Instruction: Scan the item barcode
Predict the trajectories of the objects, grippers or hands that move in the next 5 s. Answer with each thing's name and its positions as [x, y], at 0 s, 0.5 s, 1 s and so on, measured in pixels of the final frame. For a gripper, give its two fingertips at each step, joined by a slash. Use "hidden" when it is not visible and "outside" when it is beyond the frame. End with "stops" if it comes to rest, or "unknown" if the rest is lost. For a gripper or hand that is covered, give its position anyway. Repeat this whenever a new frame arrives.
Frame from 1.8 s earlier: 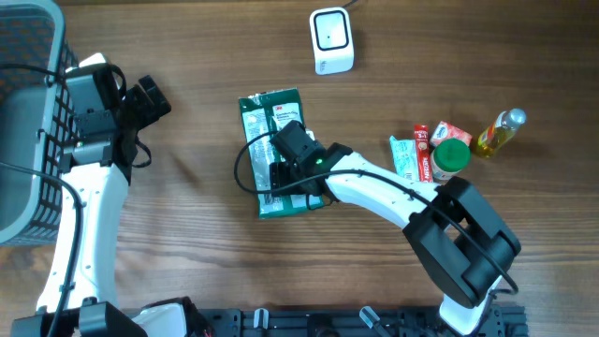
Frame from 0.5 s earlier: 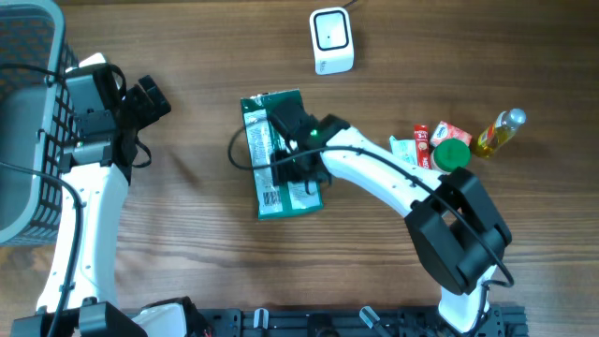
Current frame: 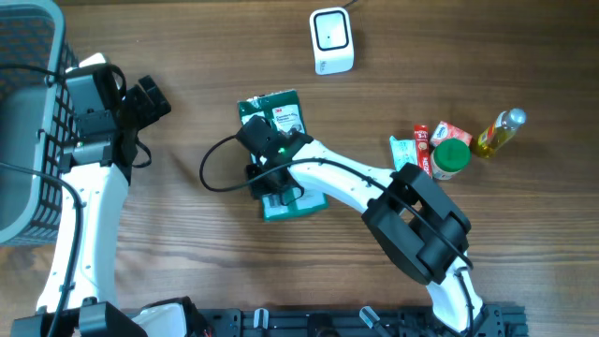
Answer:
green and white 3M packet: [283, 155] [288, 158] [293, 160] [298, 162] [296, 172] [294, 181] [290, 180] [283, 172] [276, 164] [272, 166] [277, 120]
right gripper: [256, 195]/[251, 168] [265, 188]/[263, 167] [275, 182]/[276, 165] [285, 175]/[288, 163] [288, 180]/[292, 168] [292, 184]/[295, 172] [290, 182]/[290, 167] [282, 174]/[279, 155] [275, 166]/[268, 142] [279, 173]/[272, 152] [280, 129]/[278, 118]

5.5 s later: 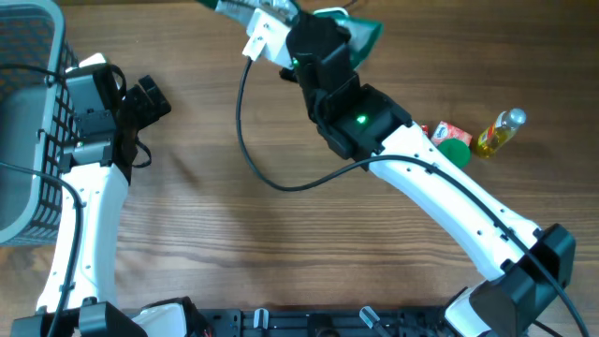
green and white 3M packet: [290, 23] [323, 3] [325, 3] [318, 7] [290, 16] [290, 25] [305, 73] [333, 160] stops
right gripper: [288, 45]/[296, 39] [314, 7]/[321, 6] [314, 6]/[321, 4] [311, 9]/[319, 7] [292, 21]/[299, 19] [289, 35]/[296, 33] [302, 80]/[304, 68] [328, 148]/[321, 121] [315, 134]/[307, 107] stops

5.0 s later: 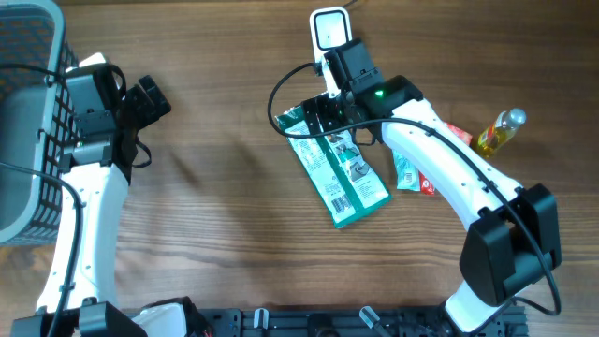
left gripper: [146, 79]/[168, 109] [146, 79]/[168, 109] [146, 79]/[168, 109] [146, 79]/[168, 109] [146, 79]/[168, 109] [146, 79]/[168, 109] [120, 87]/[152, 102] [87, 98]/[132, 95] [68, 126]/[124, 113] [69, 179]/[133, 170] [112, 171]/[170, 166]
right gripper: [313, 131]/[305, 103] [311, 133]/[302, 103] [437, 103]/[514, 91] [481, 186]/[550, 180] [447, 169]/[509, 160] [424, 173]/[482, 165] [419, 174]/[476, 167] stops

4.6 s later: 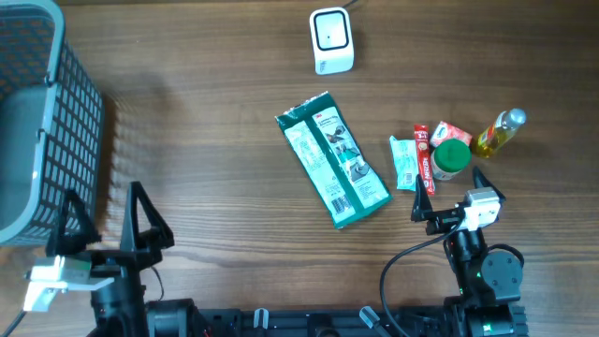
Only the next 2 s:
left gripper: [69, 190]/[135, 182] [120, 173]/[175, 166] [145, 177]/[199, 170] [149, 176]/[209, 176] [149, 176]/[209, 176]

